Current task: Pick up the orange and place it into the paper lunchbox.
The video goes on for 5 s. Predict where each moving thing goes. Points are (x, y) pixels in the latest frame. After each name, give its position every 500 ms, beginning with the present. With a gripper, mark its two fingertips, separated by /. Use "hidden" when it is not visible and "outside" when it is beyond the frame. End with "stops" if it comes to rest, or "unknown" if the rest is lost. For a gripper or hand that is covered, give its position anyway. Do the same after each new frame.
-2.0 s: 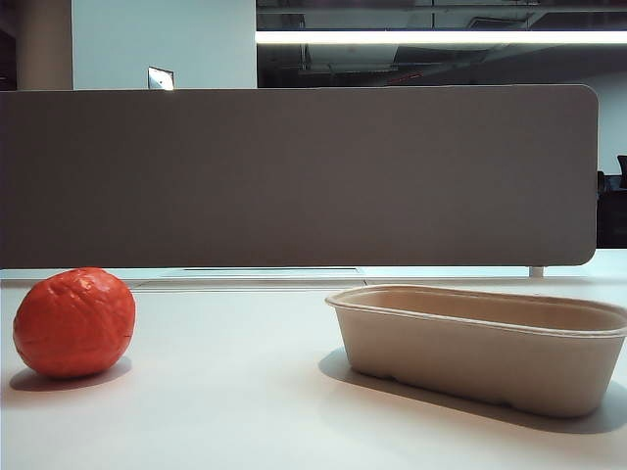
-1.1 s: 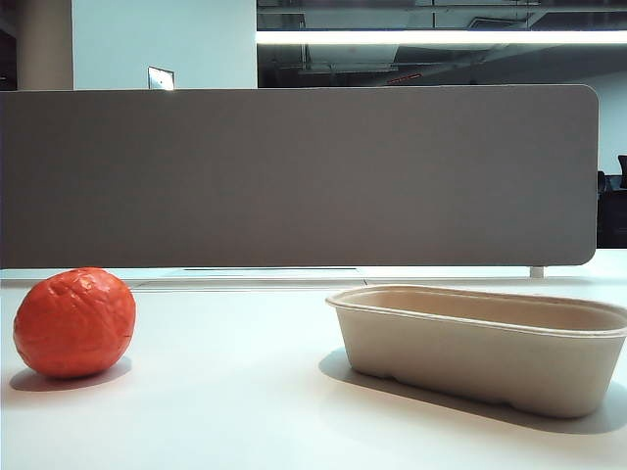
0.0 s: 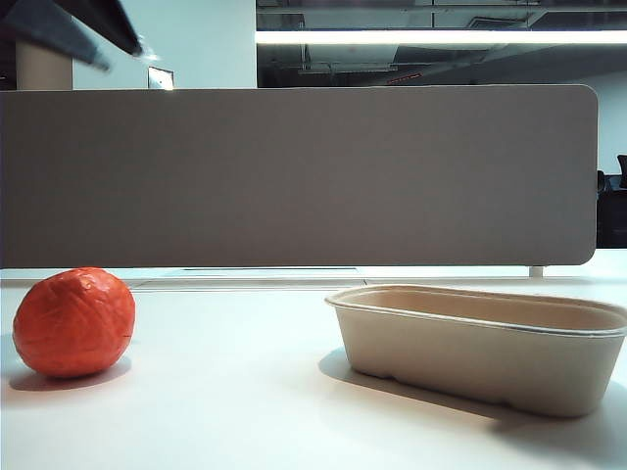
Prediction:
wrinkled orange: (74, 323) (74, 323) (74, 325) (78, 326) (128, 274) (226, 173) (338, 97) (394, 171) (426, 228) (451, 239) (454, 267)
robot's left gripper: (104, 63)/(137, 49) (72, 190)/(133, 179) (80, 291)/(143, 295) (73, 340)/(136, 350) (119, 328)/(166, 325) (226, 190)/(269, 158) (337, 119)/(388, 78) (391, 209)/(450, 180) (420, 240)/(487, 223) (442, 251)/(513, 242) (430, 257)/(523, 246)

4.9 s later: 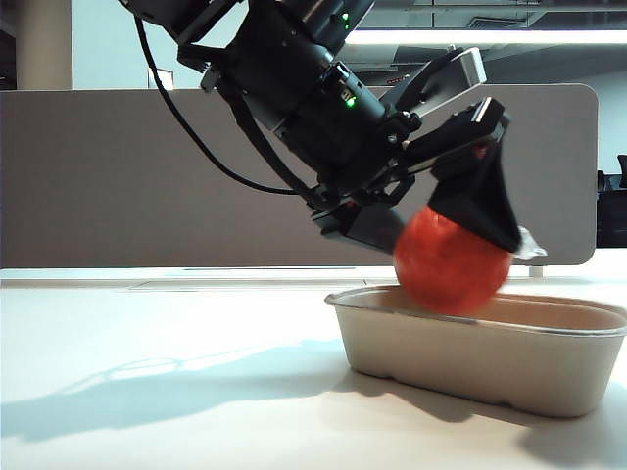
wrinkled orange: (452, 258) (462, 297) (491, 318) (506, 321) (492, 319) (479, 318) stops
robot's left gripper: (432, 256)/(521, 246) (439, 199)/(450, 197) (344, 175)/(348, 174) (270, 123)/(274, 121) (186, 117)/(189, 116) (94, 112)/(97, 110) (54, 111)/(58, 109) outside outside stops
robot's right gripper: outside outside outside (564, 28)/(565, 29) (545, 58)/(548, 59) stops

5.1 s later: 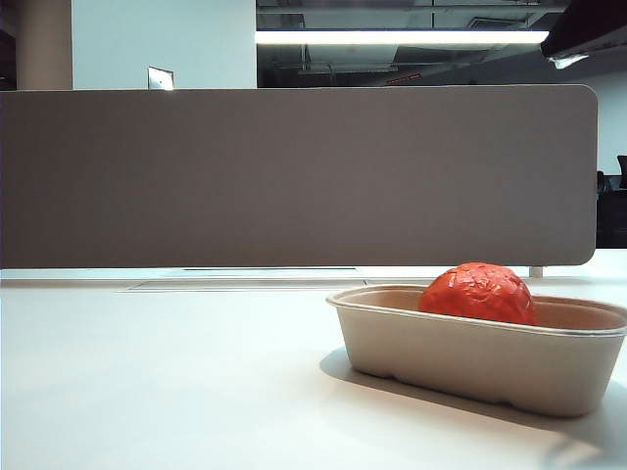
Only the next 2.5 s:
robot's right gripper: (544, 54)/(550, 56) outside outside outside outside outside

